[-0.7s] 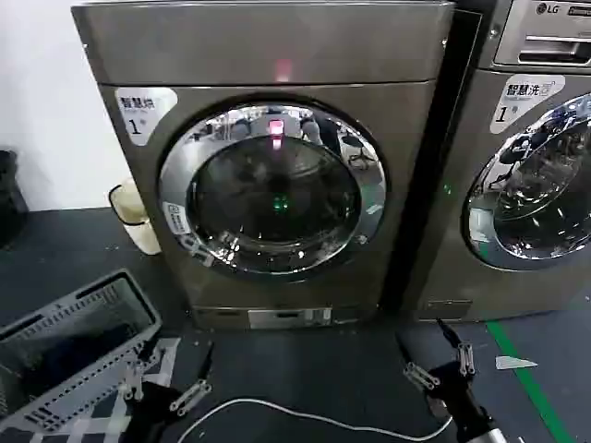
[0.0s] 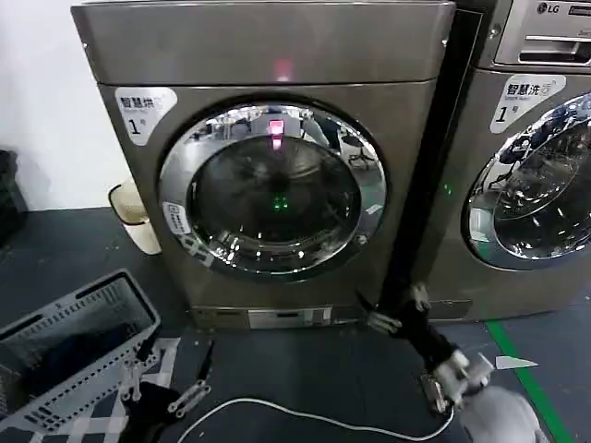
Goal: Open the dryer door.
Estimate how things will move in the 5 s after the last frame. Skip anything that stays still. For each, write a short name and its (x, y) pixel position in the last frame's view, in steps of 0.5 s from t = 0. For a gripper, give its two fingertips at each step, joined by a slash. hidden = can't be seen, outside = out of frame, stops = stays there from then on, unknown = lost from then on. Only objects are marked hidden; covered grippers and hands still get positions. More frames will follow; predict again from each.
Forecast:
round chrome and glass dryer door: (272, 192) (272, 192) (272, 192) (272, 192) (275, 190) (273, 194) (270, 200) (267, 205) (272, 221) (277, 237) (282, 253)
left gripper: (160, 328)/(212, 341) (158, 326)/(210, 340) (157, 326)/(209, 341) (156, 327)/(208, 341) (152, 325)/(205, 340) (136, 325)/(191, 342) (118, 325)/(175, 344) (100, 325)/(159, 347) (124, 295)/(175, 317) (148, 266)/(191, 288) (172, 236)/(207, 258)
right gripper: (356, 293)/(401, 272) (298, 268)/(339, 243) (254, 249)/(288, 215) (225, 240)/(255, 210) (196, 235)/(227, 206) (184, 249)/(212, 215) (177, 269)/(200, 229) (169, 289)/(187, 242) (247, 305)/(270, 260) (325, 321)/(353, 278) (404, 338)/(436, 296)

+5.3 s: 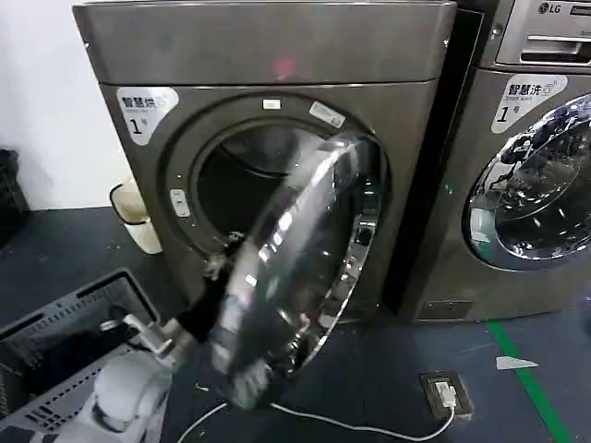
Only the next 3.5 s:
round chrome and glass dryer door: (295, 268) (392, 292) (489, 292) (496, 254) (497, 244) stops
left gripper: (233, 234)/(270, 272) (312, 258)/(351, 297) (392, 249)/(434, 295) (443, 243)/(475, 286) (420, 242)/(444, 282) (325, 260)/(332, 297) (212, 296)/(192, 317) (137, 267)/(118, 286)

